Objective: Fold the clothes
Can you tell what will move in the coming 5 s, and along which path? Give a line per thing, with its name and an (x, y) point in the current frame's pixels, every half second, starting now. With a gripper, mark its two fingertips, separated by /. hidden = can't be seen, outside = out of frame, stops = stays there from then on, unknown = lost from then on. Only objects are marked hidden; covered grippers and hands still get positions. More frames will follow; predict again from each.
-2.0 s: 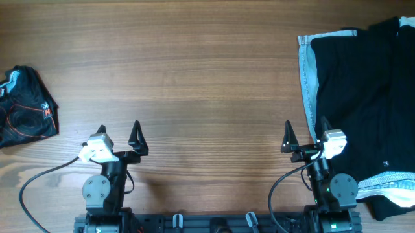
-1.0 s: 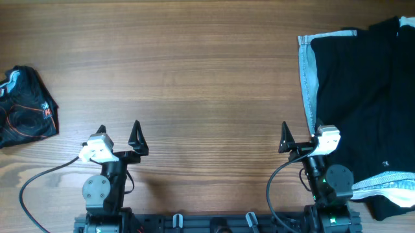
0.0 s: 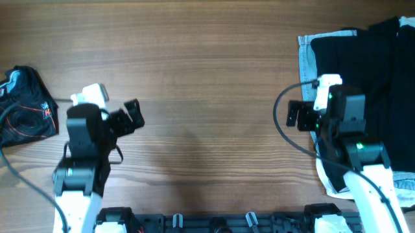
black shorts: (370, 107) (370, 107) (369, 105) (367, 102) (328, 98) (301, 97) (298, 96) (242, 95) (182, 95) (179, 96) (173, 100)
robot's left gripper: (104, 111)/(136, 101) (110, 112)/(141, 102) (110, 112)/(141, 102) (110, 112)/(141, 102) (109, 109)/(141, 100) (155, 118)/(181, 111) (239, 144)/(244, 143) (99, 74)/(108, 63) (145, 163)/(169, 144) (158, 157)/(158, 157) (110, 143)/(120, 128)
robot's right gripper: (290, 103)/(325, 103) (316, 112)/(339, 122) (310, 94)/(329, 104) (322, 104)/(322, 105) (225, 71)/(225, 71) (266, 76)/(297, 80) (279, 85)/(310, 92) (283, 89)/(314, 96) (264, 93)/(287, 102) (276, 120)/(277, 120) (256, 101)/(279, 107)

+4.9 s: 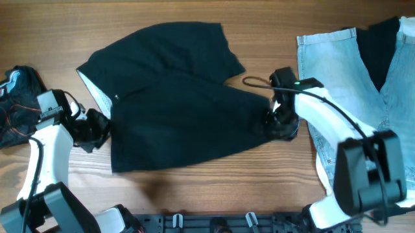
black shorts: (172, 100) (173, 101) (188, 96) (208, 89) (208, 89) (208, 89) (207, 91) (206, 90) (210, 82) (216, 84) (212, 89)
robot's left gripper: (110, 135)/(116, 124) (109, 146)/(121, 130) (110, 128)/(120, 115) (125, 156)/(142, 137) (151, 166)/(168, 149) (145, 162)/(153, 153) (144, 166)/(145, 166) (140, 158)/(140, 158) (134, 140)/(134, 140) (123, 107)/(123, 107) (121, 98)/(123, 96)
robot's right gripper: (260, 130)/(278, 136) (226, 71)/(242, 78) (262, 49)/(262, 49) (298, 92)/(324, 112) (287, 116)/(311, 138) (287, 115)/(311, 137) (282, 129)/(305, 150) (283, 143)/(292, 154) (303, 111)/(304, 111) (316, 53)/(317, 54) (253, 41)/(263, 42)

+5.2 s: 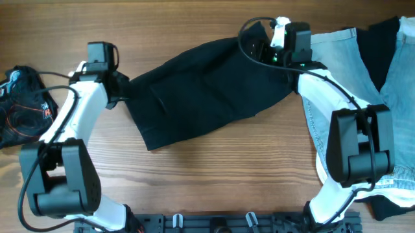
black shorts: (209, 88) (200, 89) (191, 91) (182, 92) (187, 92) (201, 96) (215, 99) (221, 100) (202, 98) (100, 96) (56, 98)
robot's left gripper: (111, 96)/(119, 84) (131, 128)/(147, 108) (145, 122)/(145, 122) (132, 74)/(132, 74) (135, 75)/(135, 74) (223, 73)/(223, 73) (227, 81)/(235, 80) (162, 66)/(188, 56) (204, 72)/(212, 71) (81, 44)/(81, 44) outside
robot's right gripper: (249, 46)/(265, 48) (264, 88)/(286, 93) (266, 77)/(267, 77) (162, 136)/(164, 135) (242, 104)/(247, 104) (247, 113)/(252, 114) (263, 101)/(275, 103) (247, 102)/(261, 101) (245, 104)/(260, 104) stops

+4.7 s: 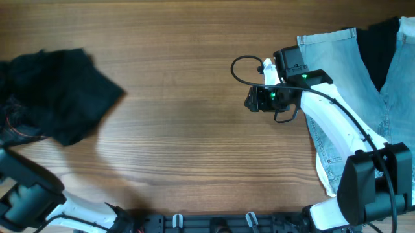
black shorts: (60, 95) (53, 101) (47, 107) (43, 111) stops
robot's left gripper: (5, 79)/(5, 79) outside outside (127, 84)/(157, 75) (131, 117)/(163, 111) (120, 127)/(155, 124) (120, 127)/(155, 124) (119, 127)/(154, 124) (119, 127)/(154, 124) (113, 124)/(144, 123) (112, 124)/(144, 123)
robot's right gripper: (246, 104)/(261, 104) (245, 103)/(261, 104) (245, 102)/(261, 103) (275, 98)/(302, 108) (289, 107)/(320, 115) (286, 126)/(315, 136) (296, 123)/(330, 119) (280, 125)/(315, 115) stops

